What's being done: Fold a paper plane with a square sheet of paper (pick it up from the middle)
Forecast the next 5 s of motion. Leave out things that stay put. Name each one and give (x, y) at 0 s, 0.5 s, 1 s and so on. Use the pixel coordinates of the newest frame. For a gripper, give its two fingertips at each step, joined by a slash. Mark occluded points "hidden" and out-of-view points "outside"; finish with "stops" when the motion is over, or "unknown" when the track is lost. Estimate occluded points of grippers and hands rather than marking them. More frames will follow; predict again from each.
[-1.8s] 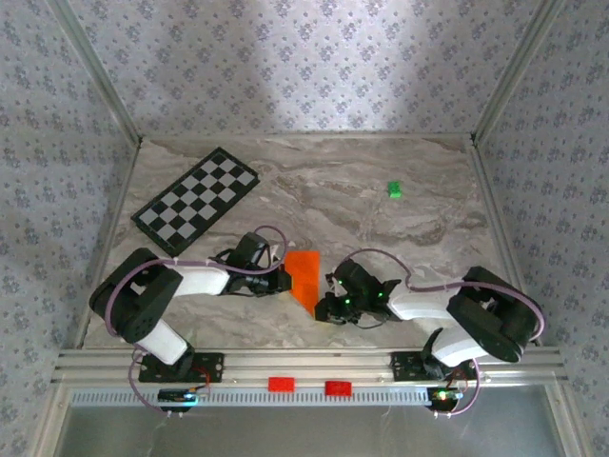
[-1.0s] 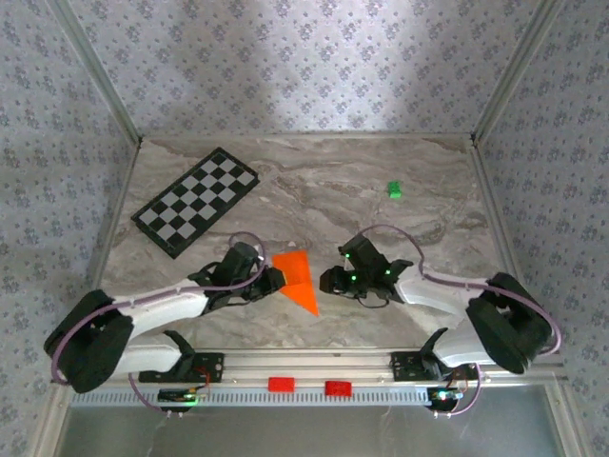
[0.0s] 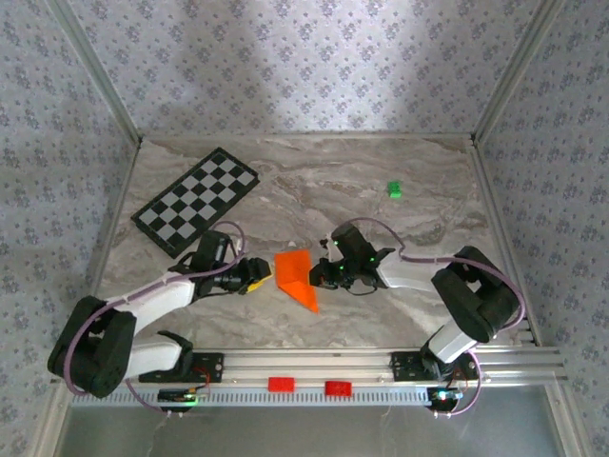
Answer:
robot's left gripper: (262, 280)/(272, 273) (273, 276)/(282, 266) (280, 277)/(288, 268) (286, 272)/(292, 265) (288, 270)/(294, 263) (290, 264)/(291, 264) (279, 260)/(280, 260) (283, 265)/(284, 264) (281, 257)/(281, 257) stops
robot's right gripper: (309, 282)/(309, 282) (312, 279)/(312, 279) (312, 278)/(312, 278) (314, 278)/(314, 278) (313, 276)/(313, 276) (319, 279)/(324, 281) (341, 262)/(350, 264) (341, 273)/(350, 274) (305, 296)/(316, 287) (300, 291)/(311, 282) (302, 290)/(311, 282)

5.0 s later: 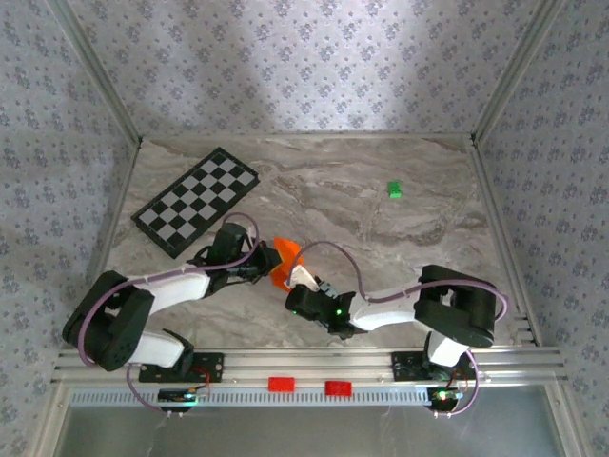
orange folded paper: (288, 268) (287, 270) (285, 271) (283, 272) stops
robot's left gripper: (282, 260)/(283, 260) (282, 261)/(286, 257) (281, 263)/(285, 259) (281, 263)/(284, 260) (277, 266)/(284, 260) (263, 265)/(274, 255) (262, 269)/(274, 260) (271, 262)/(271, 262) stops
robot's right gripper: (302, 289)/(311, 282) (304, 288)/(307, 284) (302, 288)/(306, 285) (302, 288)/(305, 286) (303, 287)/(303, 287) (297, 288)/(300, 286) (292, 292)/(297, 288) (289, 296)/(296, 288) (291, 289)/(297, 281) (291, 288)/(294, 284) (291, 289)/(294, 285)

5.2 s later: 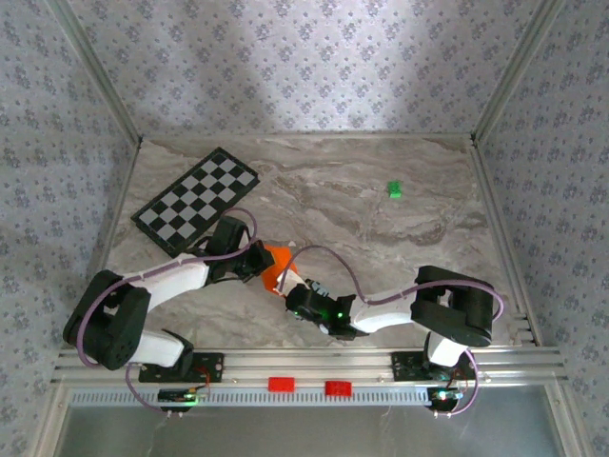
robot's left gripper: (273, 262)/(273, 262) (273, 263)/(274, 263) (256, 263)/(272, 250) (255, 263)/(271, 250) (258, 264)/(272, 252) (265, 264)/(270, 259) (262, 270)/(278, 257) (263, 270)/(277, 258) (269, 266)/(270, 265) stops

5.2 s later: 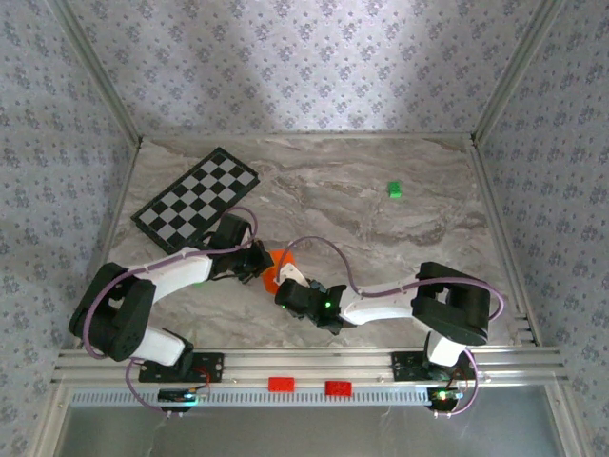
robot's left gripper: (272, 265)/(272, 265) (272, 265)/(272, 265) (271, 266)/(273, 265) (256, 261)/(270, 250) (268, 264)/(273, 260) (273, 266)/(278, 263) (267, 270)/(283, 259) (270, 271)/(277, 267) (274, 266)/(275, 266) stops

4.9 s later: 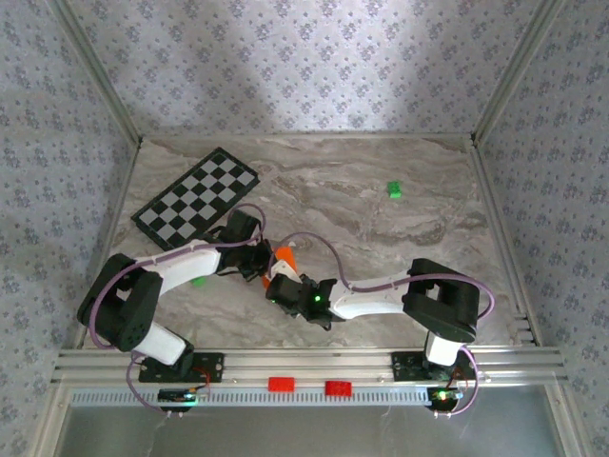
robot's left gripper: (275, 266)/(275, 266) (260, 265)/(275, 253) (252, 265)/(261, 257) (269, 265)/(272, 263) (278, 266)/(280, 265) (281, 267)/(283, 266) (283, 266)/(285, 265) (283, 267)/(285, 265) (285, 265)/(286, 264) stops

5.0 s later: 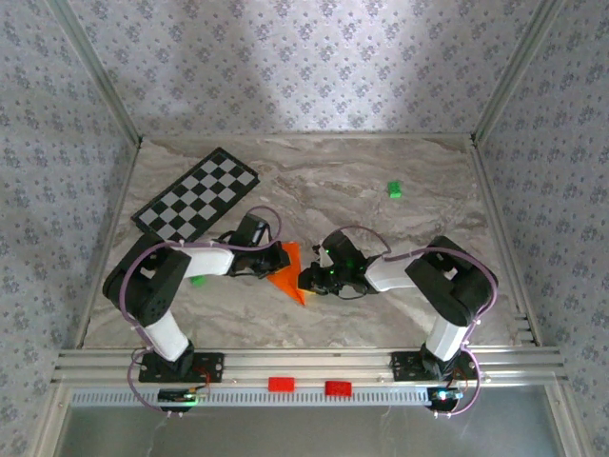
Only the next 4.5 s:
robot's right gripper: (298, 286)/(301, 287) (297, 290)/(301, 291) (299, 290)/(302, 291) (301, 293)/(303, 294) (305, 285)/(310, 287) (292, 280)/(292, 280) (293, 287)/(294, 287) (295, 291)/(296, 291) (302, 296)/(302, 296) (308, 305)/(308, 305)

